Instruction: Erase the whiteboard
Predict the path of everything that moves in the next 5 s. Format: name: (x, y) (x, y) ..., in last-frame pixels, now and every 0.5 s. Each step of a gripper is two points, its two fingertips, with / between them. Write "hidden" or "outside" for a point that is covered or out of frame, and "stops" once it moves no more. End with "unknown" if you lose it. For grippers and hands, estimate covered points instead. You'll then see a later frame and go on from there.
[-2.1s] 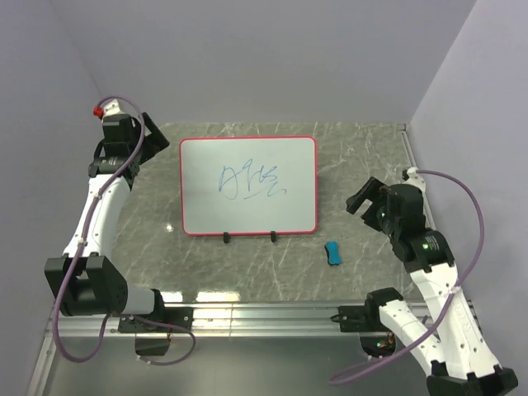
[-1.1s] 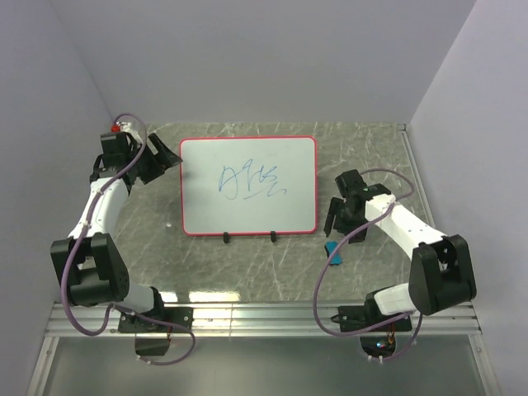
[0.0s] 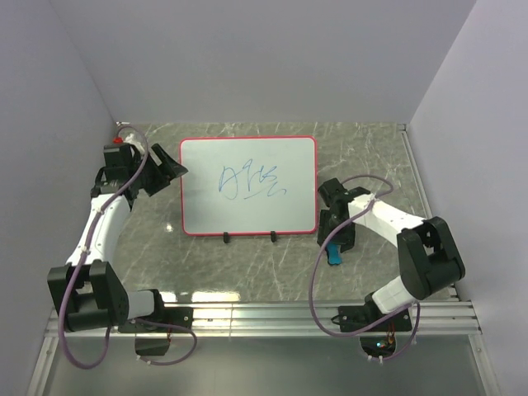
red-framed whiteboard: (248, 186) (248, 186) (248, 186) (249, 185) (251, 185) (256, 186) (264, 188) (274, 187) stops
blue eraser: (332, 252) (332, 252) (329, 234) (329, 205) (327, 200) (312, 190) (280, 181) (251, 169) (243, 183) (257, 199) (264, 207)
robot's left gripper: (169, 181)/(185, 169) (167, 188)/(184, 175) (175, 187)/(190, 180) (181, 176)/(190, 169) (192, 161)/(195, 158) (193, 175)/(195, 174) (217, 184)/(220, 184) (217, 187)/(221, 187) (213, 193)/(218, 193) (207, 196)/(211, 197) (206, 195)/(209, 196)
robot's right gripper: (322, 248)/(340, 251) (327, 253)/(336, 254) (321, 229)/(329, 231) (324, 202)/(333, 204) (324, 203)/(333, 205) (312, 187)/(320, 188) (268, 181)/(276, 181) (244, 168)/(251, 169) (239, 183)/(247, 183) (255, 201)/(262, 201) (261, 205)/(269, 206)

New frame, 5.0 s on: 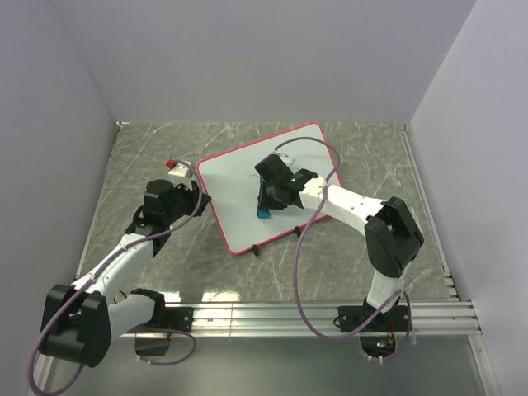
red-framed whiteboard: (271, 188) (268, 179) (264, 172) (263, 180) (272, 188) stops
blue eraser: (264, 207) (258, 189) (256, 175) (274, 200) (283, 221) (286, 225) (285, 219) (264, 176) (265, 179) (269, 198) (250, 182)
robot's left gripper: (206, 196)/(209, 196) (208, 197)/(208, 197) (207, 197)/(207, 197) (202, 190)/(202, 190) (190, 167)/(201, 167) (210, 170)/(213, 169) (216, 169)/(216, 169) (215, 172)/(215, 172) stops
robot's right gripper: (261, 205)/(269, 206) (250, 182)/(258, 182) (249, 172)/(257, 173) (270, 199)/(278, 201) (279, 220)/(287, 221) (282, 223)/(290, 224) (283, 222)/(291, 222) (253, 164)/(261, 165) (264, 184)/(271, 184) (264, 196)/(272, 196) (240, 175)/(248, 175)

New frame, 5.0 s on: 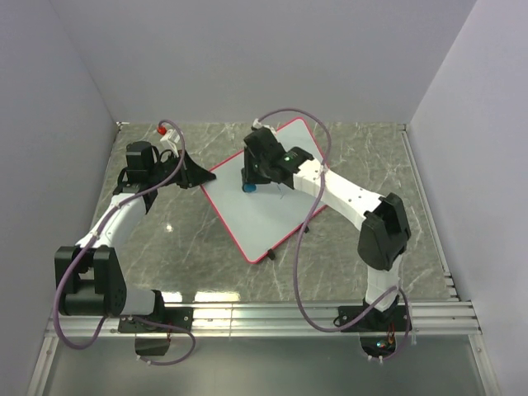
blue eraser: (249, 181) (290, 213) (275, 188) (263, 166) (294, 202) (276, 163) (279, 172) (294, 189) (277, 153) (304, 192) (287, 146)
robot's right gripper: (244, 179)/(252, 179) (286, 213)/(294, 213) (274, 193)/(282, 193) (259, 163)/(266, 165) (292, 204)/(300, 206) (267, 152)/(275, 154) (279, 177)/(287, 180) (287, 182)/(294, 185) (271, 149)/(278, 153) (301, 194)/(308, 198) (282, 142)/(288, 147)

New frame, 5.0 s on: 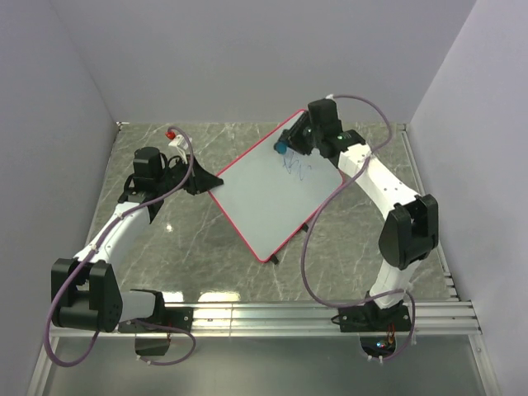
blue eraser: (285, 143) (295, 169) (305, 179) (296, 149) (296, 152) (296, 145) (296, 139) (295, 152) (285, 153) (308, 164) (317, 171)
robot's right gripper: (281, 139)/(286, 144) (292, 170)/(298, 175) (301, 183)/(307, 188) (288, 143)/(293, 149) (301, 170)/(306, 176) (305, 175)/(310, 180) (289, 136)/(294, 142) (289, 150)/(294, 156) (263, 146)/(268, 152) (309, 162)/(314, 168) (313, 175)/(318, 181)

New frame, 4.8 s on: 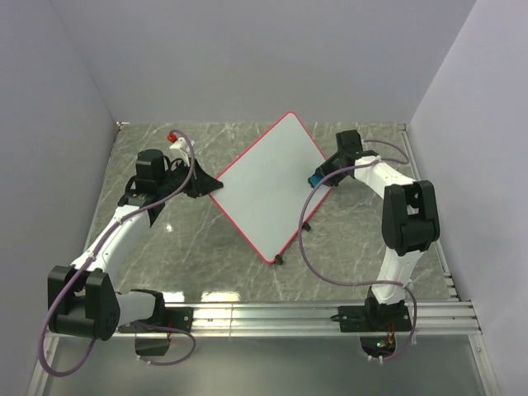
red-framed whiteboard: (271, 187) (272, 187) (272, 188) (272, 190) (269, 194) (266, 198) stops
blue eraser: (320, 177) (310, 162) (299, 146) (333, 174) (346, 186) (350, 190) (353, 192) (354, 192) (357, 205) (361, 216) (361, 218)
robot's left gripper: (222, 184)/(222, 185) (222, 185)/(222, 185) (223, 184)/(223, 184) (222, 187)/(223, 188) (214, 198)/(215, 198) (207, 201)/(211, 202) (200, 200)/(212, 204) (196, 197)/(211, 202) (138, 181)/(169, 178) (122, 179)/(155, 170) (168, 148)/(200, 149)
robot's right gripper: (314, 176)/(318, 182) (301, 154)/(305, 161) (294, 147)/(298, 153) (335, 173)/(339, 180) (342, 186)/(346, 192) (347, 186)/(351, 192) (349, 187)/(353, 193) (350, 188)/(354, 194) (355, 199)/(359, 205) (349, 203)/(367, 223) (324, 160)/(344, 175)

